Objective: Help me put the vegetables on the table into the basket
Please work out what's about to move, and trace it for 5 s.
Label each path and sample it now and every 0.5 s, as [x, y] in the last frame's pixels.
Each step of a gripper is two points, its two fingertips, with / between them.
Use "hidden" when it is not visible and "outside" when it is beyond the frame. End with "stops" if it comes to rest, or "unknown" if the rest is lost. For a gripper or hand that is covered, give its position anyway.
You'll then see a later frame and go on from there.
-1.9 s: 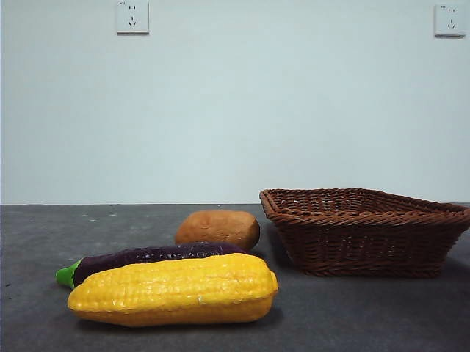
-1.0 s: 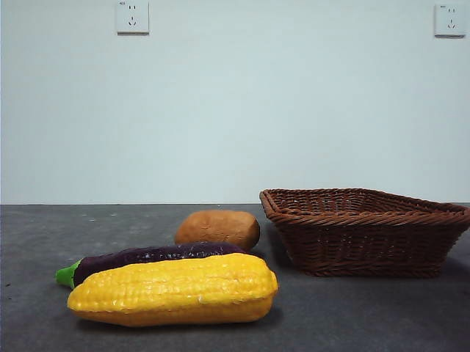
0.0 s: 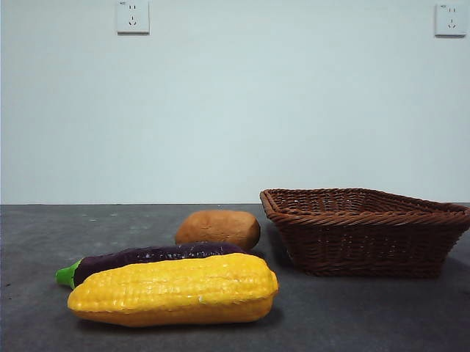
brown wicker basket: [366, 231] [366, 231] [366, 231] [366, 231] [366, 231] [368, 226] [380, 168] [385, 147] stops
yellow corn cob: [173, 290] [173, 290] [173, 290] [173, 290] [173, 290] [173, 290] [173, 290] [173, 290] [173, 290] [171, 296] [188, 211]
left gripper: outside outside outside [35, 77]/[30, 74] [58, 100]/[51, 96] [70, 96]/[63, 92] [68, 129]/[58, 70] [123, 231]/[131, 189] [168, 309]/[171, 274] [171, 324]/[172, 292] [190, 224]/[182, 203]
right gripper: outside outside outside [416, 124]/[468, 156] [384, 192]/[444, 205] [396, 200]/[417, 201] [413, 142]/[422, 139] [418, 121]/[426, 118] stops

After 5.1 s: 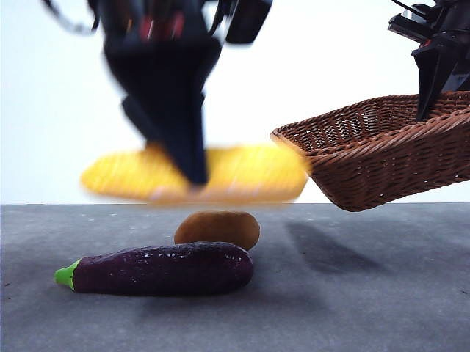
brown wicker basket: [385, 148] [384, 148] [359, 129] [355, 119] [361, 130] [374, 145] [383, 152] [383, 153] [383, 185] [377, 209] [378, 206]
yellow corn cob: [196, 175] hidden [266, 83] [276, 89] hidden [329, 155] [347, 164] [347, 165] [346, 193] [328, 208] [330, 206]
left gripper: [199, 183]/[187, 165] outside [272, 91]/[257, 81] [282, 69]/[257, 70] [293, 19]/[244, 37] outside [161, 105]/[135, 128] [199, 187]/[176, 169] [213, 234]/[204, 223] [224, 246]/[218, 235] [212, 246]/[209, 233]
right gripper: [419, 121]/[428, 118] [421, 120]/[430, 117] [384, 105]/[394, 103] [383, 100]/[393, 98] [386, 108]/[395, 105] [402, 118]/[411, 115] [418, 122]/[426, 120] [419, 124]/[428, 121] [421, 151]/[429, 148] [411, 179]/[420, 175] [411, 175]/[421, 171]

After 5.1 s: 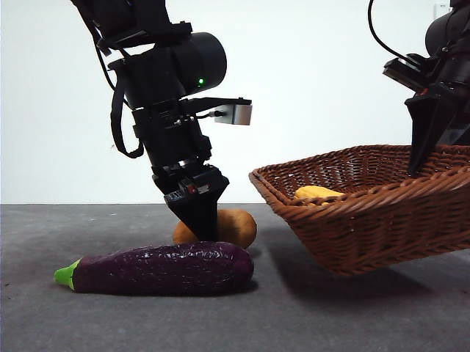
brown wicker basket: [378, 206] [382, 179] [359, 174] [343, 174] [350, 172] [366, 173] [367, 174] [367, 173] [368, 172] [372, 158] [383, 122]
yellow corn cob: [330, 205] [333, 184] [304, 182] [282, 183] [275, 182] hidden hidden hidden hidden hidden hidden
brown potato: [215, 231] [211, 167] [243, 94] [263, 119] [279, 154] [304, 157] [305, 158] [305, 158] [305, 157] [305, 152] hidden
purple eggplant: [156, 269] [156, 269] [156, 269] [156, 269] [156, 269] [156, 269] [156, 269] [156, 269] [148, 256] [151, 168] [168, 115]
left gripper: [211, 246]/[208, 233] [211, 177]/[202, 166] [249, 103]/[230, 99] [272, 114]/[236, 114] [232, 118]/[188, 134] [169, 137]/[141, 163] [160, 219]/[149, 222] [152, 283]/[150, 267] [148, 280]/[149, 262] [161, 183]/[149, 170] [189, 125]/[165, 114]
right gripper: [411, 175]/[421, 171] [411, 151]/[421, 148] [386, 144]/[395, 140] [365, 141]/[375, 137] [375, 138]/[384, 134] [396, 138]/[406, 134] [398, 139]/[407, 135] [399, 138]/[408, 134] [399, 138]/[408, 134] [401, 138]/[411, 135] [411, 141]/[420, 138]

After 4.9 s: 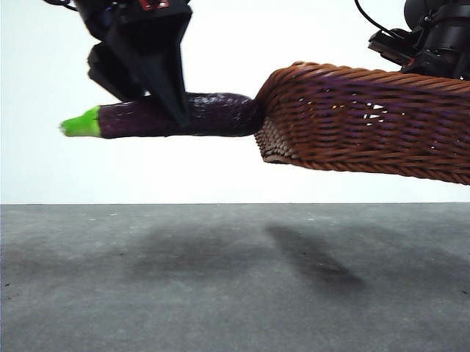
brown wicker basket: [382, 123] [384, 128] [368, 175] [368, 176] [372, 181] [365, 180] [368, 219] [372, 225] stops
yellow corn cob: hidden hidden hidden hidden [327, 200] [321, 191] [319, 221] hidden hidden hidden hidden
brown potato: hidden hidden [307, 157] [306, 159] [309, 163] [314, 159] [318, 200] [323, 202] stops
purple eggplant: [164, 116] [174, 112] [168, 97] [298, 80] [347, 144] [362, 169] [361, 210] [369, 218] stops
left gripper: [184, 125]/[159, 114] [197, 124]/[175, 111] [185, 107]/[167, 100] [289, 51]/[256, 65] [200, 17]/[181, 19] outside outside outside outside outside outside
right gripper: [409, 141]/[419, 137] [412, 142]/[422, 139] [400, 139]/[409, 136] [398, 141]/[408, 137] [397, 147]/[407, 143] [395, 153]/[404, 149] [391, 195]/[410, 196] [389, 191]/[439, 206] outside outside outside

